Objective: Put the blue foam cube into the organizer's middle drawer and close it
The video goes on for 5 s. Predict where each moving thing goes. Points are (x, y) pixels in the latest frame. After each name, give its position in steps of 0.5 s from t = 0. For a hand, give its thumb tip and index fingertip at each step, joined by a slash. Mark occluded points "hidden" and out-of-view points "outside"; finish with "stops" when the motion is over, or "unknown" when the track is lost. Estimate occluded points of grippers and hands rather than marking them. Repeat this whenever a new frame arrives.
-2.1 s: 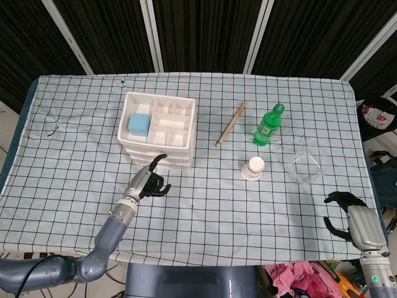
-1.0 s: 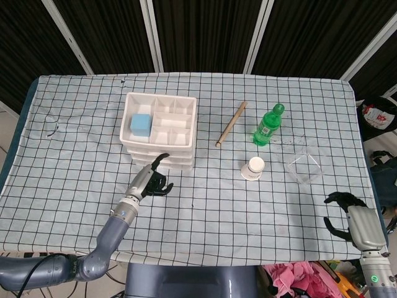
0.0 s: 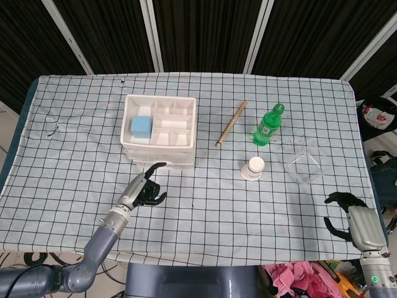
clear plastic drawer: (159, 141) (159, 141) (159, 141) (159, 141) (159, 142) (158, 147) (157, 154) (154, 161) stops
left robot hand: (166, 193)/(166, 164) (154, 194)/(161, 162) (147, 185)/(156, 155) (147, 179)/(156, 152) (148, 176)/(155, 155) (148, 178)/(154, 163) (144, 186)/(151, 170) (139, 193)/(147, 173) (137, 200)/(147, 164) (110, 202)/(120, 170) (83, 204)/(94, 176)

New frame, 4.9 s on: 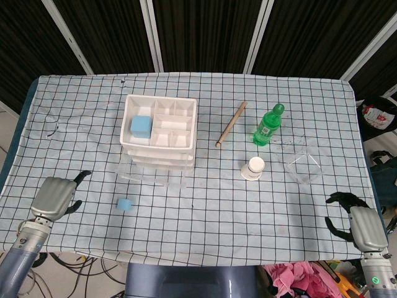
small blue foam cube: (125, 204) (125, 204) (125, 204) (125, 204) (127, 204) (139, 204) (159, 188) (160, 171) (155, 165) stops
left robot hand: (81, 202)/(91, 173) (94, 212)/(104, 188) (111, 215)/(120, 192) (118, 213)/(126, 197) (121, 209)/(127, 198) (131, 208)/(139, 196) (151, 192)/(160, 180) (154, 176)/(161, 162) (151, 173)/(158, 154) (147, 180)/(150, 170) (140, 199)/(143, 193)

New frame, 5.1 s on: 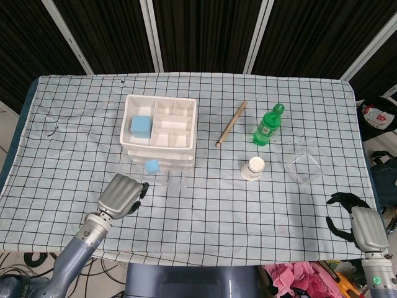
small blue foam cube: (152, 166) (152, 166) (152, 166) (153, 162) (155, 156) (157, 152) (159, 149) hidden hidden hidden hidden
clear plastic drawer: (154, 161) (154, 161) (154, 161) (156, 157) (157, 151) (159, 147) (159, 144) (160, 140) stops
left robot hand: (139, 203)/(141, 197) (148, 211)/(150, 206) (158, 208)/(161, 202) (162, 201)/(165, 196) (164, 194)/(166, 189) (163, 188)/(166, 183) (164, 184)/(167, 178) (164, 179)/(167, 173) (165, 176)/(168, 170) (163, 175)/(165, 170) (161, 181)/(164, 174)

